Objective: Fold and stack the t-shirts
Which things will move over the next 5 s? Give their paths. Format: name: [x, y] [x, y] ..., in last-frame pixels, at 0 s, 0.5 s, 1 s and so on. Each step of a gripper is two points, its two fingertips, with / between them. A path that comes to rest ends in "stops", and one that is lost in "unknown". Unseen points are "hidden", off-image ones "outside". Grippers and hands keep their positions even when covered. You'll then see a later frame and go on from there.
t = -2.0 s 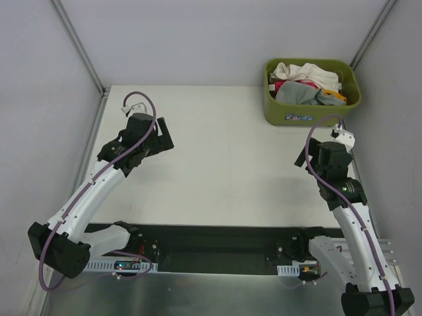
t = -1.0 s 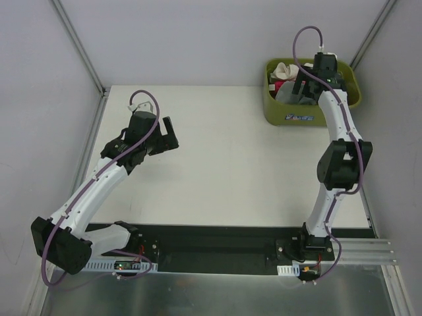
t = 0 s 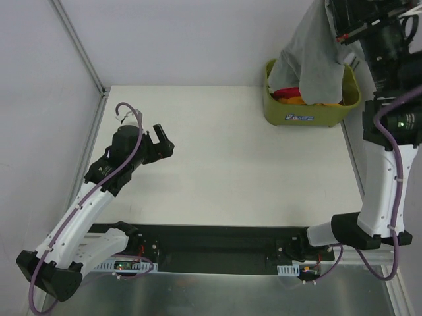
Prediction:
grey t-shirt: [310, 56] [251, 144] [240, 198] [242, 201] [240, 198] [228, 178] [228, 171] [228, 171] [228, 171] [227, 171] [217, 168]
robot's left gripper: [149, 150]/[173, 144] [147, 153]/[170, 147] [147, 159]/[169, 152] [184, 193]/[204, 193] [199, 234]/[200, 234] [186, 153]/[187, 153] [158, 157]/[180, 152] [162, 163]/[171, 160] [169, 159]/[169, 159] [165, 164]/[165, 164] [160, 157]/[160, 157]
robot's right gripper: outside [301, 5]/[301, 5] [300, 136]/[307, 139] [300, 153]/[322, 164] [295, 162]/[318, 172] [296, 162]/[318, 172] [293, 168]/[316, 177] [291, 173]/[313, 183] [291, 182]/[313, 192] [292, 187]/[305, 194] [291, 182]/[291, 182]

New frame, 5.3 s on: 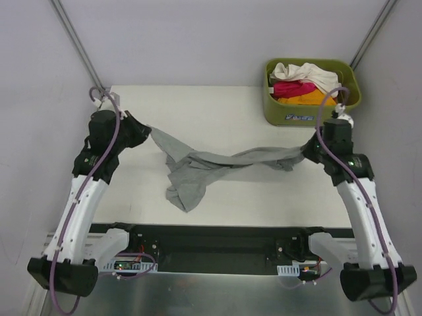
grey t-shirt: [211, 166] [225, 173] [211, 191] [218, 182] [228, 172] [230, 175] [231, 180] [231, 180] [231, 180] [230, 177] [227, 174]
robot's left gripper: [149, 128]/[149, 128] [63, 116]/[64, 117] outside [155, 77]/[156, 77] [174, 103]/[174, 103] [166, 118]/[166, 118] [166, 148]/[166, 148] [165, 171]/[168, 170] [164, 161]/[185, 153] [176, 156]/[194, 147] [168, 142]/[186, 134]
robot's right gripper: [304, 148]/[304, 148] [366, 132]/[366, 132] [389, 141]/[389, 141] [307, 127]/[307, 127] [296, 138]/[296, 139] [302, 135]/[302, 135] [308, 135]/[308, 135] [308, 143]/[311, 144] [295, 146]/[317, 154] [279, 156]/[298, 164] [279, 149]/[298, 157]

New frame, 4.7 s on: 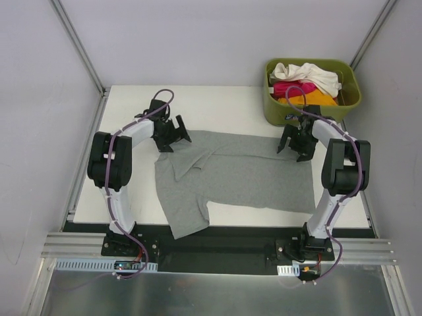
robot's left gripper: [173, 150]/[191, 141] [171, 141]/[192, 136] [193, 162]/[202, 162] [200, 164]/[200, 164] [207, 160]/[207, 160] [206, 167]/[221, 169] [178, 187]/[201, 188] [169, 226]/[181, 224] [170, 234]/[176, 233] [180, 223]/[180, 223] [189, 206]/[189, 206]
robot's right gripper: [279, 152]/[298, 160] [283, 149]/[303, 157] [292, 164]/[314, 173] [294, 167]/[316, 176] [295, 169]/[317, 178] [298, 170]/[320, 180] [299, 176]/[320, 187] [297, 179]/[319, 191] [298, 182]/[319, 195] [300, 190]/[320, 204] [298, 199]/[313, 216]

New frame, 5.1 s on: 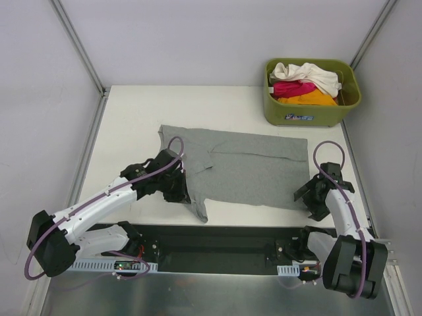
grey t-shirt: [231, 169] [233, 167] [233, 162] [232, 157] [231, 154] [231, 155] [232, 154] [232, 156] [229, 164] [231, 160] [231, 160]
robot's left gripper: [190, 201]/[190, 201] [188, 185]/[188, 185] [188, 155]/[188, 155] [184, 132]/[184, 132] [180, 123]/[188, 121] [173, 131]/[192, 125] [186, 156]/[204, 149] [190, 143]/[204, 133] [215, 115]/[226, 104] [218, 110]/[228, 98] [208, 123]/[224, 117]
robot's right gripper: [297, 200]/[310, 216] [303, 208]/[304, 209] [304, 177]/[305, 177] [305, 161]/[305, 161] [302, 152]/[307, 157] [289, 147]/[309, 158] [271, 151]/[290, 158] [254, 169]/[274, 175] [211, 202]/[230, 195] [233, 195]/[253, 191] [248, 215]/[269, 212]

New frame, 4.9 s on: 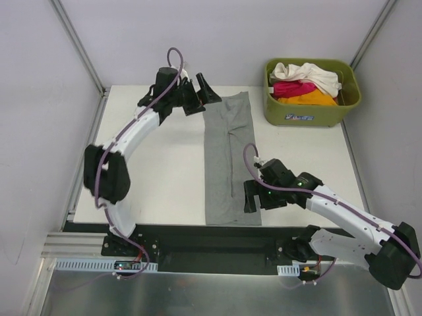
grey t-shirt: [231, 160] [231, 160] [231, 160] [231, 160] [229, 163] [228, 156] [228, 144] [229, 140] stops
robot's left gripper: [206, 109]/[221, 100] [201, 214]/[221, 213] [207, 222]/[214, 222] [211, 221]/[211, 221] [204, 225]/[205, 225] [209, 193]/[210, 193] [210, 148]/[210, 148] [209, 136]/[211, 135] [195, 147]/[214, 142] [199, 179]/[210, 176] [208, 174]/[209, 174]
robot's right gripper: [245, 211]/[266, 207] [252, 220]/[273, 220] [252, 221]/[273, 223] [254, 224]/[262, 225] [250, 229]/[250, 229] [250, 192]/[250, 192] [251, 146]/[251, 146] [247, 138]/[249, 138] [241, 147]/[260, 150] [247, 174]/[267, 179] [250, 177]/[260, 180]

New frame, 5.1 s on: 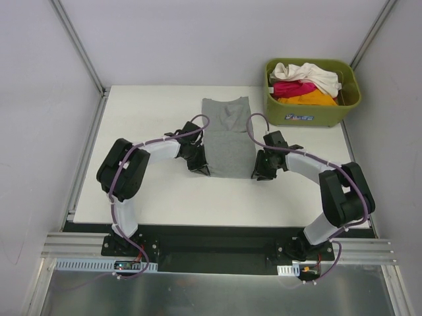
grey t-shirt: [229, 139] [224, 147] [217, 157] [216, 153] [215, 151] [214, 151] [214, 151] [200, 145] [174, 135] [146, 119] [129, 111]
robot's left gripper: [209, 174]/[209, 174] [202, 190]/[202, 190] [199, 169]/[200, 169] [191, 136]/[192, 136] [191, 134]/[198, 131] [180, 145]/[198, 138] [186, 158]/[197, 154] [188, 153]/[189, 152] [154, 139]/[155, 139] [123, 123]/[123, 123] [104, 115]/[111, 114]
robot's right gripper: [252, 177]/[257, 179] [250, 189]/[250, 189] [243, 176]/[243, 176] [247, 135]/[247, 135] [238, 128]/[246, 129] [233, 142]/[254, 142] [255, 165]/[277, 165] [288, 163]/[315, 167] [297, 165]/[325, 168] [301, 165]/[329, 168] [300, 168]/[327, 171]

